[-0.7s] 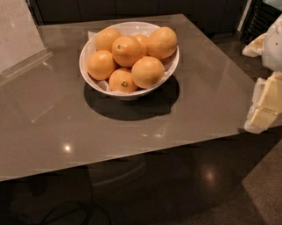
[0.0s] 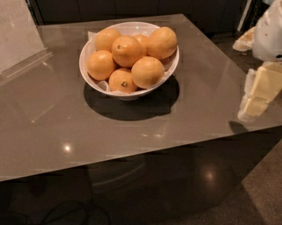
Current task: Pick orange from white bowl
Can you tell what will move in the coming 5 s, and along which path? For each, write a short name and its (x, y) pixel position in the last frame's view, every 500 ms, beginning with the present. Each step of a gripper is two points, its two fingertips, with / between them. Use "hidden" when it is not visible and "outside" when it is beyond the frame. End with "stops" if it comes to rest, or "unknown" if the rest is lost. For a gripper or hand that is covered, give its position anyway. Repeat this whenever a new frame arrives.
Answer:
robot gripper: (244, 118)/(234, 47) (229, 93)/(216, 28) (214, 68)/(197, 10) (206, 65)/(190, 9) (195, 60)/(176, 8) (182, 53)/(168, 11) (175, 53)/(163, 13) (172, 57)/(159, 15) (169, 61)/(158, 20) (167, 65)/(157, 25) (163, 65)/(156, 29)

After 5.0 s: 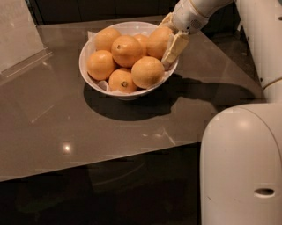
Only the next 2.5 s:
orange: (161, 43) (161, 42) (160, 42) (157, 33) (160, 31) (164, 33)
robot gripper: (163, 65)/(156, 29) (162, 61)/(157, 30) (161, 59)/(157, 30) (158, 51)/(155, 20) (160, 51)/(159, 17) (163, 53)/(163, 18)

